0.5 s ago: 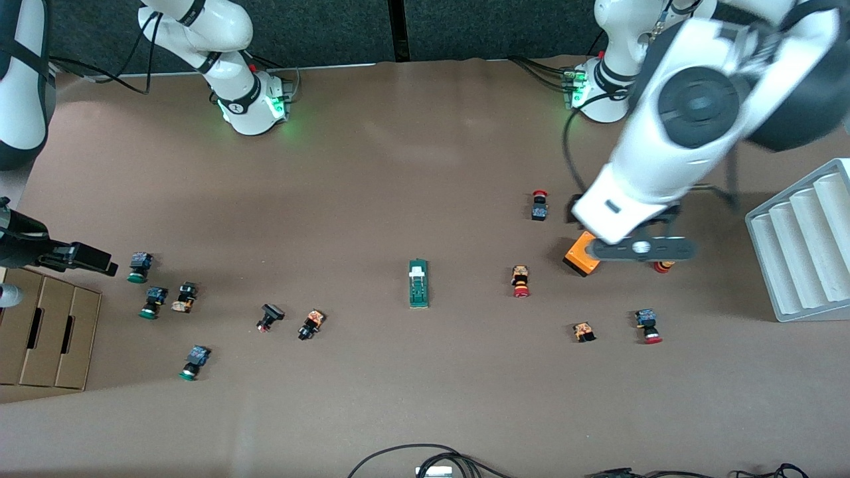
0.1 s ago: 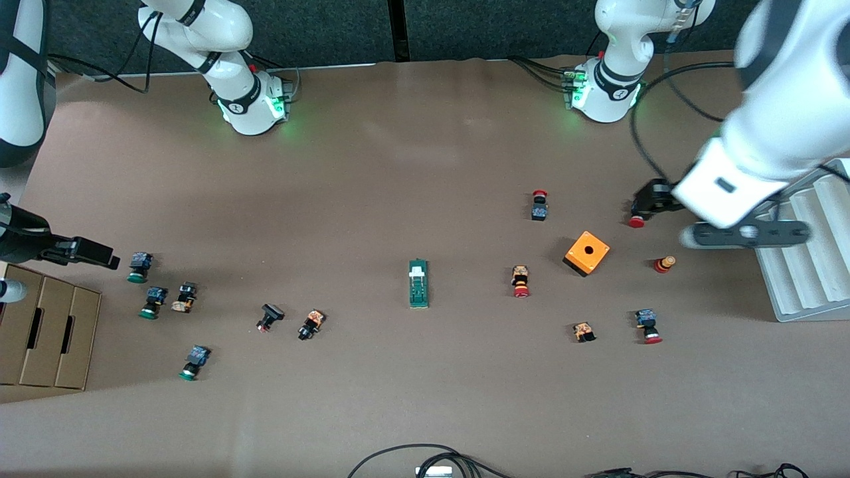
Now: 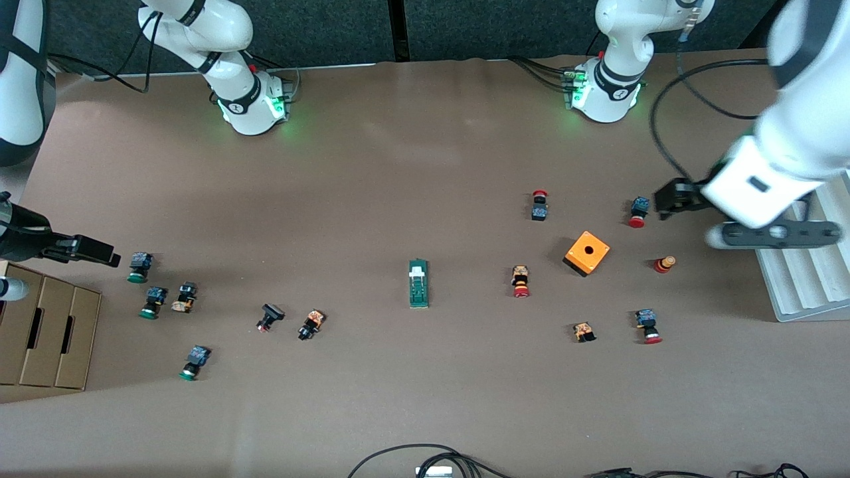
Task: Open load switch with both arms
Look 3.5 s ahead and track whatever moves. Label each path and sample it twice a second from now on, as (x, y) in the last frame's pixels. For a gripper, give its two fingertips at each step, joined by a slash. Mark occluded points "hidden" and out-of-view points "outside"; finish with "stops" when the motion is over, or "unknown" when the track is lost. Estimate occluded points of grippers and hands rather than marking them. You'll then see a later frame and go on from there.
robot's left gripper: (662, 215)/(721, 214) (708, 213)/(765, 212) (722, 204)/(777, 202) (716, 204)/(771, 202) (713, 212)/(766, 209) (718, 236)/(772, 231) stops
robot's right gripper: (71, 259)/(116, 263) (64, 259)/(111, 263) (61, 260)/(108, 262) (62, 261)/(109, 262) (62, 261)/(109, 262) (61, 261)/(109, 262) (56, 260)/(105, 263) (53, 260)/(103, 262)

